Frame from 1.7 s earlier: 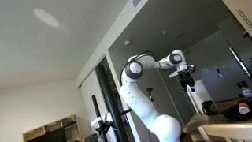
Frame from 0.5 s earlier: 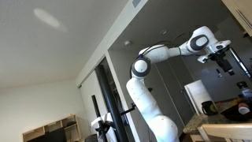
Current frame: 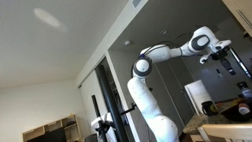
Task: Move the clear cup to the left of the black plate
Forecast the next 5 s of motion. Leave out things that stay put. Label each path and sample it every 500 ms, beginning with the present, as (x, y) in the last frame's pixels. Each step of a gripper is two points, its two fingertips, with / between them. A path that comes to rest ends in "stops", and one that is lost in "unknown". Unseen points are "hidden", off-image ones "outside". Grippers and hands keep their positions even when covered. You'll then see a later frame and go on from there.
gripper: (235, 74)/(232, 70) outside outside outside outside outside outside outside outside outside outside

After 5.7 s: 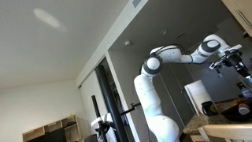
clear plastic cup: (250, 81) (245, 80) (238, 79) (232, 84) (226, 94) (220, 104) (216, 107) (211, 108) (207, 110) (204, 110) (205, 111)
gripper: outside (245, 80)/(244, 80) (238, 75)/(238, 75) (227, 73)/(226, 74) (224, 85)/(223, 85) (221, 97)/(220, 98) (203, 99)/(202, 100) (201, 99)/(200, 99) (212, 105)/(211, 105) (204, 104)/(203, 104) (205, 106)/(205, 106)

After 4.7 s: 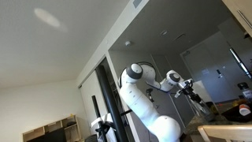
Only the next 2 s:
clear plastic cup: (203, 110) (207, 112) (209, 112) stops
gripper: (203, 105)/(202, 105) (208, 106)/(208, 106) (210, 106)/(210, 106) (211, 105)/(208, 104) (210, 99)/(205, 97)

